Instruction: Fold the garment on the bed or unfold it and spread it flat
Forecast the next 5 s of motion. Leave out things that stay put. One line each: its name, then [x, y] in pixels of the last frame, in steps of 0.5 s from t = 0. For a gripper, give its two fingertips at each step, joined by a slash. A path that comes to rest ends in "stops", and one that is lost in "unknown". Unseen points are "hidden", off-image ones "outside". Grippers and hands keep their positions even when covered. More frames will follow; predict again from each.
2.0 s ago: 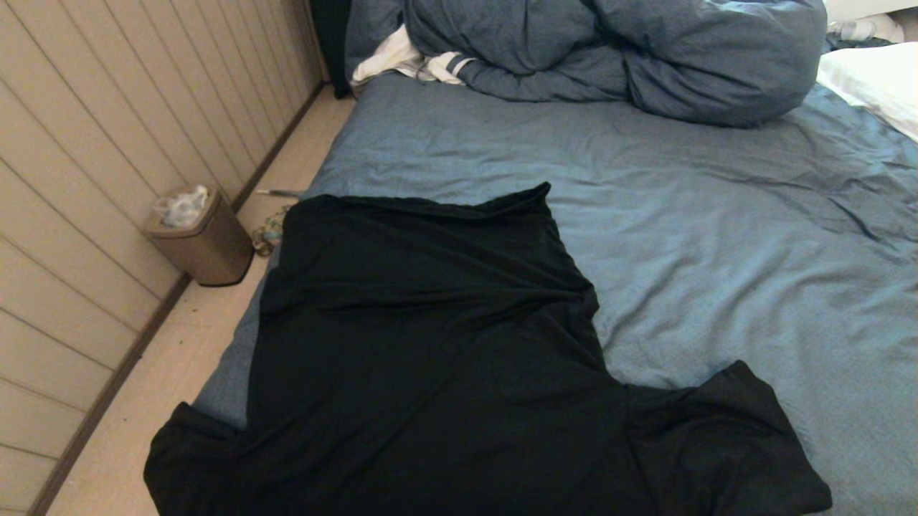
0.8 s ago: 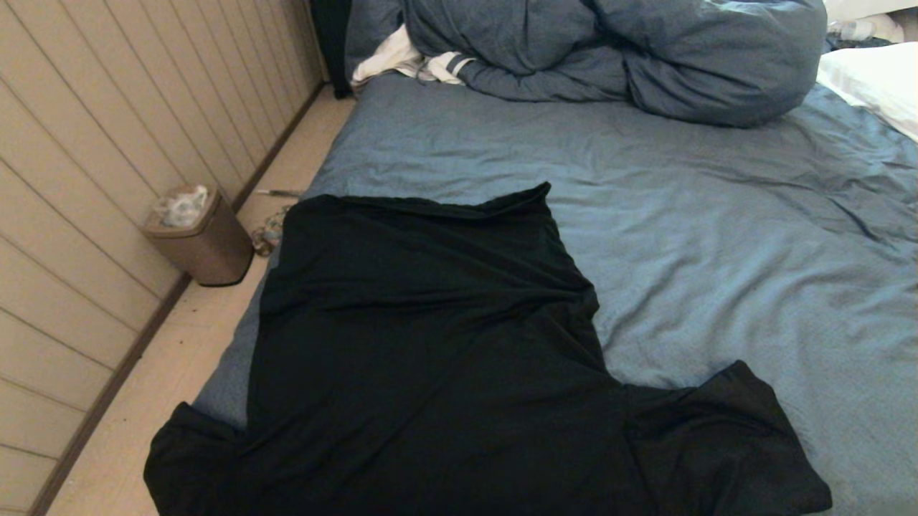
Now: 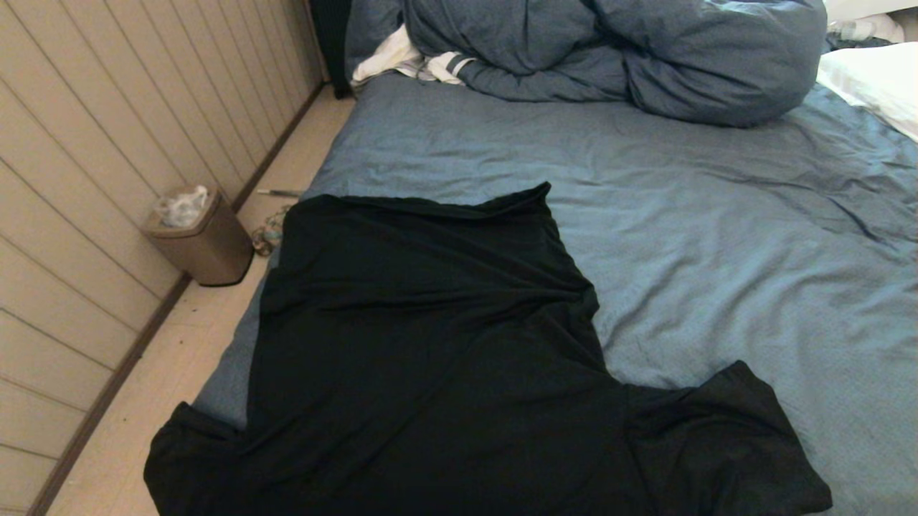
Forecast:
robot's left gripper: outside outside outside outside outside outside/[21, 381] [133, 353]/[208, 344] [176, 367]/[245, 355] [188, 372]/[256, 361] stops
robot's right gripper: outside outside outside outside outside outside [782, 354]/[785, 355] [765, 422]/[806, 422] [744, 446]/[791, 450] [773, 438]/[775, 438] [780, 425]/[781, 425]

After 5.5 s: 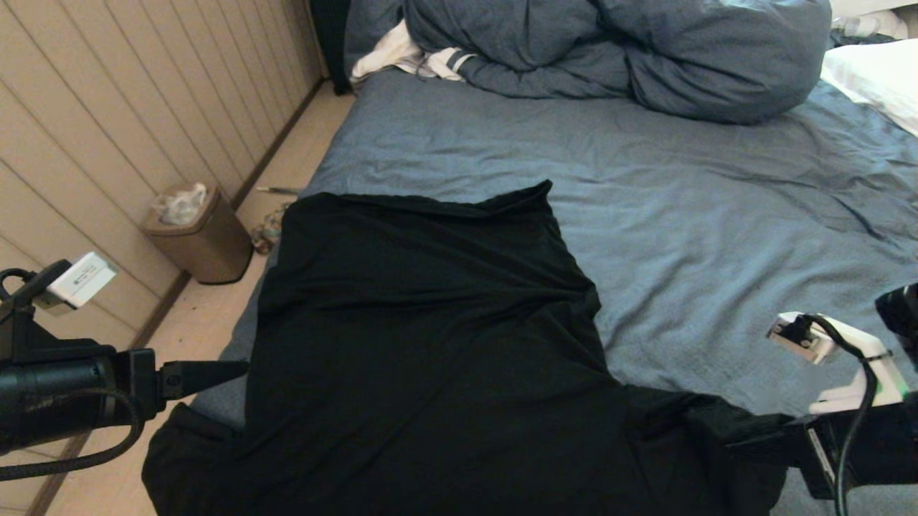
black T-shirt: [450, 383] [444, 379] [435, 376] stops
robot's left gripper: [176, 374]/[246, 363] [176, 381]/[245, 370] [178, 386]/[246, 375] [181, 388]/[248, 375] [181, 387]/[248, 374] [182, 385]/[249, 372] [188, 389]/[254, 376] [190, 389]/[256, 376] [191, 384]/[256, 370] stops
robot's right gripper: [725, 449]/[727, 449] [651, 464]/[652, 463] [582, 477]/[583, 476] [556, 500]/[582, 470] [592, 486]/[617, 457] [672, 506]/[673, 504] [617, 502]/[619, 500] [544, 429]/[546, 427] [501, 391]/[503, 390] [566, 422]/[568, 421] [592, 450]/[593, 449]

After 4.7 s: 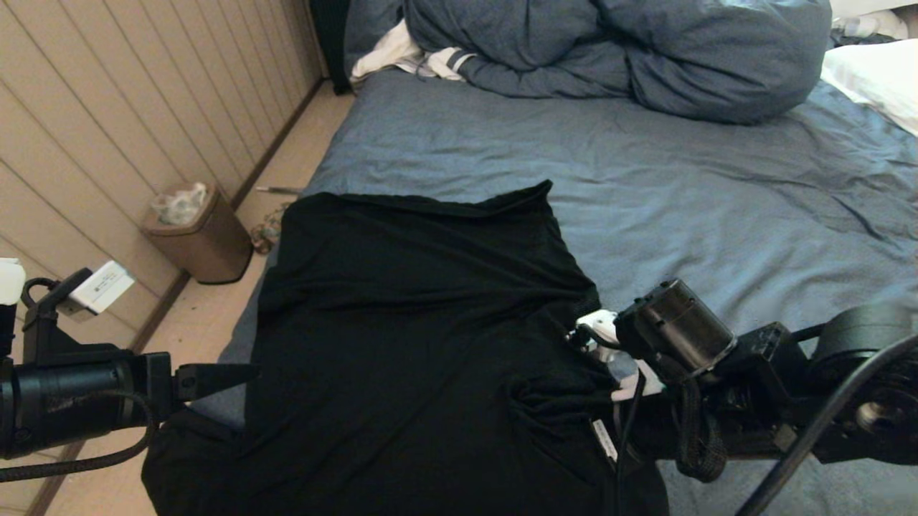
robot's left gripper: [194, 379]/[258, 366] [195, 381]/[259, 368] [196, 381]/[261, 368] [198, 382]/[262, 369] [198, 378]/[262, 365] [201, 380]/[265, 367] [201, 382]/[265, 369] [176, 371]/[241, 348] [127, 440]/[194, 416] [135, 443]/[198, 426] [145, 452]/[206, 438]
robot's right gripper: [583, 430]/[585, 428] [583, 455]/[585, 454] outside outside [566, 490]/[568, 488] [573, 465]/[575, 464] [535, 506]/[536, 504] [532, 514]/[534, 512] [568, 427]/[569, 426] [568, 392]/[570, 391] [566, 388]/[568, 387]

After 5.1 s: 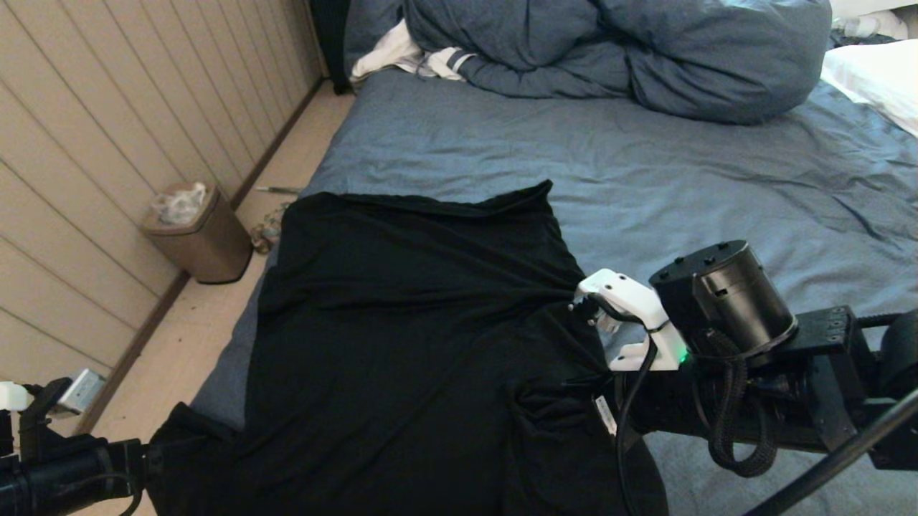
robot's left gripper: [147, 451]/[208, 438] [164, 448]/[201, 443] [174, 443]/[175, 443] [170, 442]/[171, 442] [168, 459]/[169, 459] [166, 464]/[167, 464] [201, 446]/[202, 446] [267, 402]/[268, 402] [301, 377]/[302, 377] [310, 390]/[312, 390] [287, 390]/[334, 385]

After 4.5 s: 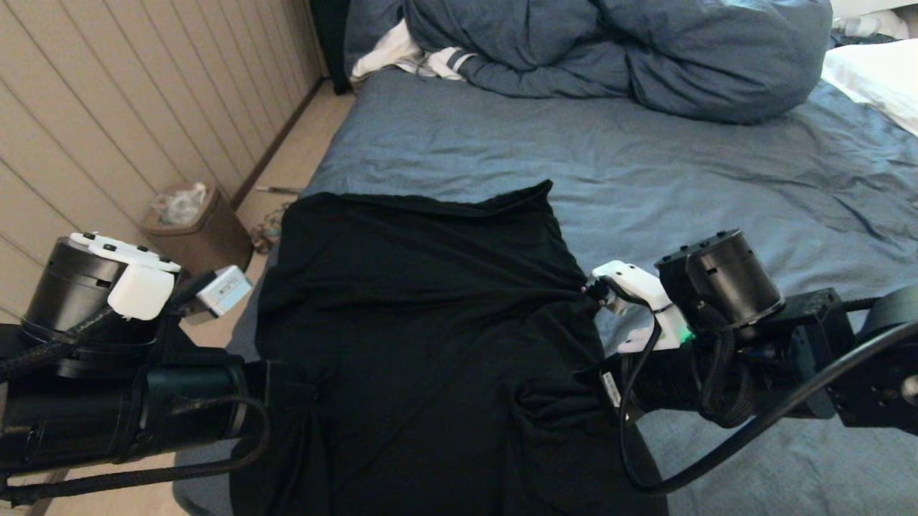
robot's left gripper: [309, 391]/[313, 390] [285, 390]/[334, 385] [207, 474]/[252, 471] [231, 478]/[232, 478] [230, 452]/[232, 452] [241, 463]/[243, 462] [300, 460]/[301, 460] [346, 505]/[347, 505] outside [265, 487]/[266, 487] outside
robot's right gripper: [575, 376]/[577, 374] [576, 375]/[578, 374] [573, 369]/[575, 368] [572, 354]/[574, 353] [578, 349]/[580, 348] [578, 352]/[579, 351] [586, 365]/[588, 364] [608, 360]/[610, 359] [609, 355]/[610, 354] [626, 367]/[628, 366] [652, 401]/[653, 401]

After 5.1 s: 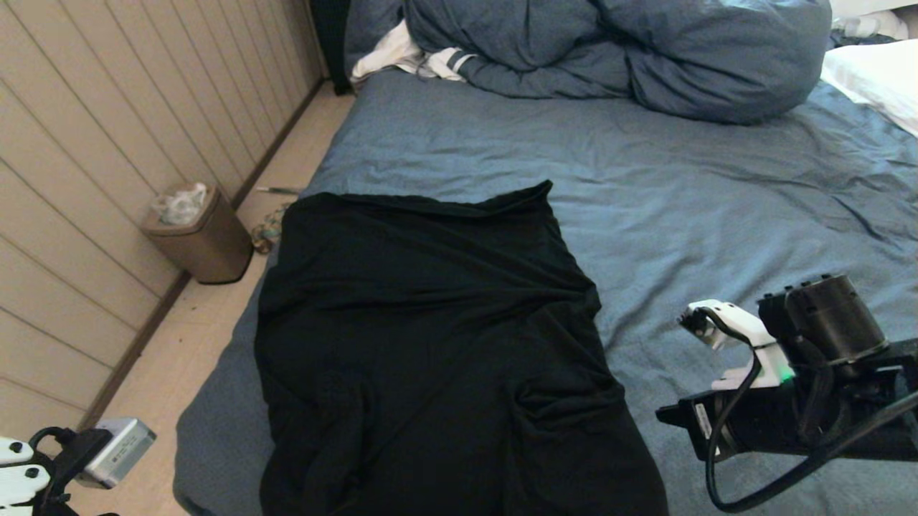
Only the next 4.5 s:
robot's left gripper: outside [238, 499]/[282, 503] [255, 478]/[316, 480] [279, 473]/[319, 475] [301, 466]/[302, 466] [300, 462]/[301, 462] [299, 460]/[300, 460] [300, 457]/[301, 457] [297, 460]/[298, 460] [281, 483]/[282, 483]
robot's right gripper: [657, 413]/[658, 413] [658, 428]/[660, 427] [660, 418]/[662, 418] [658, 416]/[660, 415] [657, 428]/[658, 427] [639, 459]/[671, 442] [614, 485]/[657, 458] [597, 493]/[644, 462] [614, 492]/[622, 487] [632, 497]/[634, 496]

